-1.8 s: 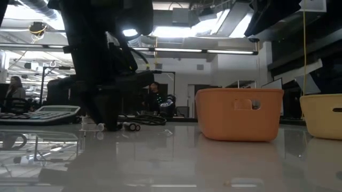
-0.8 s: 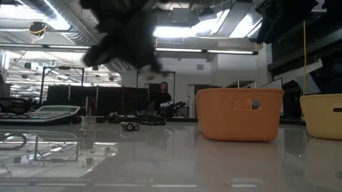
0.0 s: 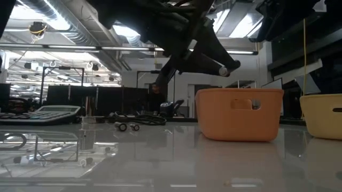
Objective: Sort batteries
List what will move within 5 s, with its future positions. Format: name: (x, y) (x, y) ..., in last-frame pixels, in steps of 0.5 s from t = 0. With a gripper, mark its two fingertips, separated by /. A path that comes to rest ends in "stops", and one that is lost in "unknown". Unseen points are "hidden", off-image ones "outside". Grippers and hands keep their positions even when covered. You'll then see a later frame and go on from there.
white battery: (229, 69) (254, 54) (321, 62) (320, 79) hidden hidden hidden hidden hidden hidden hidden
robot's left gripper: (231, 74)/(235, 69) (256, 57)/(260, 51) (328, 56)/(336, 50) (327, 74)/(335, 70) (324, 76)/(340, 70) (271, 36)/(284, 24) (148, 51)/(148, 48) (120, 97)/(112, 99) (126, 110)/(116, 112) (125, 123)/(114, 125) (119, 133)/(111, 134)
robot's right gripper: (269, 38)/(261, 39) (269, 38)/(261, 39) (269, 39)/(262, 40) (268, 38)/(261, 39) (268, 38)/(261, 39) (267, 37)/(262, 40) outside/(271, 8) outside/(296, 7) (302, 31)/(295, 40) (303, 57)/(297, 64) (316, 19)/(300, 33)

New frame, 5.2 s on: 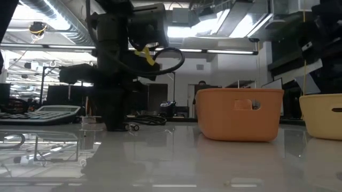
large black and copper battery: (120, 126) (134, 106) (148, 86) (194, 81) (241, 76) hidden hidden hidden hidden hidden hidden
robot's left gripper: (114, 134)/(111, 135) (122, 120)/(120, 119) (148, 94)/(147, 92) (233, 44)/(234, 40) (252, 77)/(255, 73) (246, 85)/(248, 82) (169, 82)/(168, 80) (138, 106)/(134, 106) (141, 122)/(135, 122) (138, 132)/(132, 133) (135, 130)/(134, 130)
robot's right gripper: (317, 9)/(300, 24) outside (303, 20)/(289, 28) (295, 64)/(285, 69) (304, 58)/(292, 64) (306, 61)/(294, 68) stops

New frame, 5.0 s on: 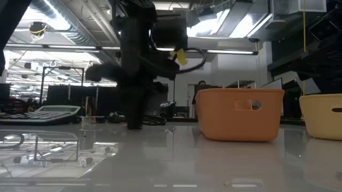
small black and copper battery: (134, 126) (170, 73) (234, 56) hidden hidden hidden hidden hidden hidden hidden hidden
robot's left gripper: (135, 130)/(134, 130) (170, 79)/(170, 78) (237, 63)/(238, 60) (214, 29)/(216, 17) outside (92, 24)/(87, 14) (86, 44)/(82, 38) stops
robot's right gripper: (306, 62)/(294, 68) (306, 62)/(294, 68) (306, 62)/(294, 68) (306, 62)/(294, 68) (306, 62)/(294, 68) (306, 62)/(294, 68) (306, 62)/(294, 68) (306, 62)/(294, 68) (290, 67)/(283, 72) (280, 71)/(276, 76) (280, 71)/(277, 76)

